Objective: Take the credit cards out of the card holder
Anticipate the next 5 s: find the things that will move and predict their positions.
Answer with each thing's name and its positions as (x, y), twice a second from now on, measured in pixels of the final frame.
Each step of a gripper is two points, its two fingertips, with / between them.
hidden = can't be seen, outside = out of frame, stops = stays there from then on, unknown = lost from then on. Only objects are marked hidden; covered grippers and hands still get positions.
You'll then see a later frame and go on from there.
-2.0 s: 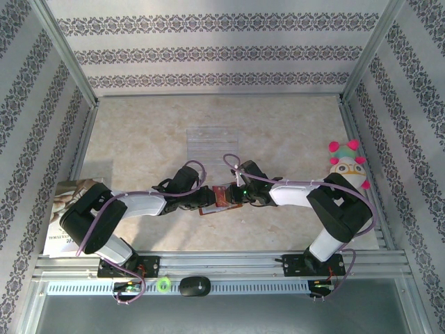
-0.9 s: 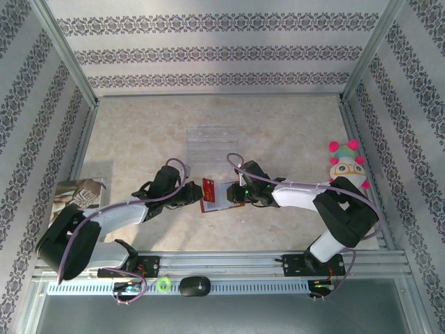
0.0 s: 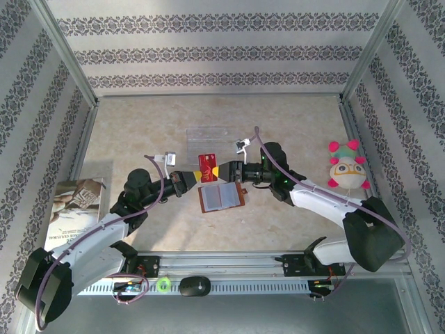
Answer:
red VIP credit card: (208, 168) (207, 168) (212, 138) hidden hidden hidden hidden hidden (226, 140) stops
robot's left gripper: (201, 174)/(201, 174) (200, 173)/(201, 173) (179, 169)/(193, 163) (165, 177)/(183, 169) (162, 179)/(180, 170) (163, 181)/(181, 171) (162, 181)/(180, 171) (163, 181)/(181, 171) (163, 181)/(179, 171) (165, 191)/(179, 179) (166, 195)/(179, 184)
robot's right gripper: (212, 170)/(216, 168) (210, 170)/(210, 170) (214, 138)/(214, 138) (218, 131)/(218, 131) (221, 135)/(221, 134) (223, 133)/(223, 132) (224, 135)/(224, 134) (223, 133)/(224, 127) (215, 122)/(220, 115) (210, 194)/(216, 187) (202, 204)/(208, 196)

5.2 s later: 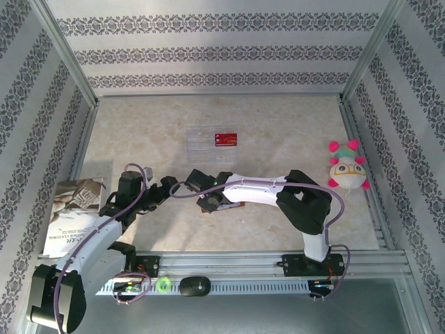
robot's left gripper: (166, 194)/(179, 183) (169, 195)/(181, 184) (180, 197)/(192, 190) (195, 191)/(205, 187) (190, 189)/(204, 185) (189, 189)/(204, 186) (180, 187)/(197, 183) (176, 189)/(193, 185) (178, 191)/(194, 187) (185, 192)/(199, 189) (189, 194)/(203, 190)
robot's right gripper: (202, 203)/(208, 195) (202, 199)/(203, 199) (208, 189)/(209, 188) (226, 196)/(226, 196) (221, 184)/(225, 183) (231, 202)/(236, 201) (209, 191)/(217, 187) (207, 196)/(215, 190) (209, 195)/(210, 194) (211, 195)/(211, 195) (215, 190)/(221, 189)

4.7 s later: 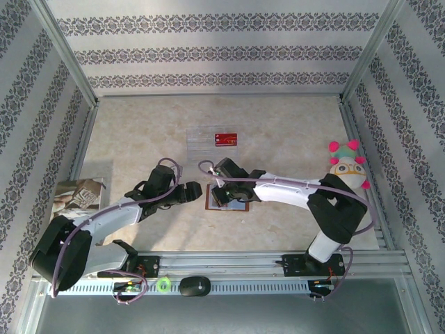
robot's left gripper: (187, 193)/(202, 190) (189, 194)/(203, 190) (189, 194)/(203, 190) (189, 194)/(204, 190) (197, 190)/(207, 187) (202, 189)/(210, 186) (207, 193)/(215, 191) (209, 195)/(215, 193) (214, 193)/(214, 193) (213, 193)/(214, 193) (223, 193)/(228, 191)
robot's right gripper: (211, 194)/(212, 194) (219, 192)/(225, 191) (215, 191)/(223, 188) (217, 191)/(217, 191) (217, 190)/(217, 190) (215, 189)/(215, 189) (216, 186)/(216, 186) (216, 187)/(216, 187) (214, 190)/(215, 190) (225, 185)/(226, 185) (228, 196)/(229, 195)

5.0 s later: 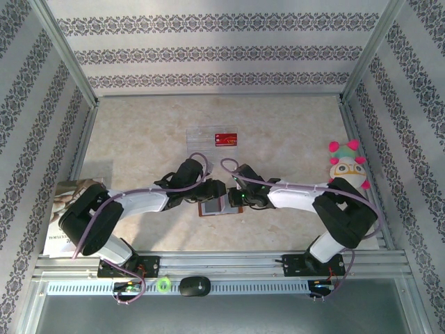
robot's left gripper: (223, 193)/(228, 191) (227, 194)/(233, 192) (226, 193)/(233, 191) (223, 198)/(229, 196) (221, 197)/(225, 196) (220, 197)/(222, 196) (221, 197)/(221, 197) (219, 200)/(220, 199) (220, 200)/(227, 197) (219, 199)/(225, 197) (219, 198)/(223, 197)
robot's right gripper: (227, 196)/(229, 195) (240, 187)/(243, 187) (230, 197)/(230, 197) (228, 195)/(229, 195) stops

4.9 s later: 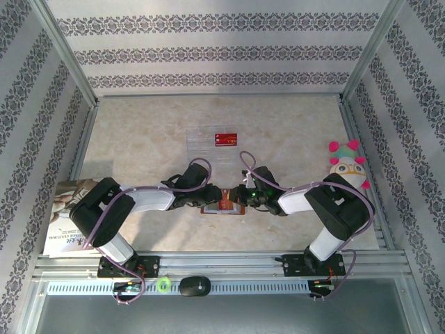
red VIP credit card: (226, 200) (226, 199) (221, 199) (211, 196) (203, 189) (206, 177) (212, 155) (219, 136) (223, 136) stops
robot's left gripper: (218, 198)/(223, 197) (221, 198)/(221, 198) (219, 199)/(219, 199) (207, 193)/(207, 193) (199, 187)/(199, 187) (199, 177)/(199, 177) (195, 177)/(201, 175) (181, 176)/(192, 168) (176, 175)/(187, 165) stops
robot's right gripper: (225, 195)/(226, 195) (225, 195)/(225, 195) (226, 193)/(229, 194) (227, 193)/(232, 195) (217, 184)/(222, 183) (207, 178)/(211, 177) (209, 170)/(209, 170) (220, 134)/(220, 134) (222, 133)/(223, 133) stops

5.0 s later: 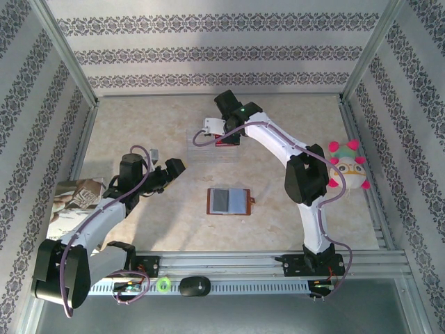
robot's left gripper: (175, 177)/(187, 166) (175, 178)/(187, 166) (176, 178)/(187, 166) (171, 183)/(182, 172) (171, 191)/(181, 179) (171, 191)/(181, 179) (173, 192)/(182, 181) (188, 198)/(197, 192) (212, 193)/(217, 192) (218, 197)/(222, 196) (221, 199)/(223, 198)
robot's right gripper: (223, 131)/(223, 131) (225, 134)/(225, 133) (222, 127)/(224, 120) (206, 141)/(214, 135) (208, 203)/(216, 196) (208, 205)/(215, 198) (209, 202)/(209, 202) (212, 195)/(213, 195) (222, 195)/(222, 195) (222, 195)/(222, 195) (227, 196)/(227, 196)

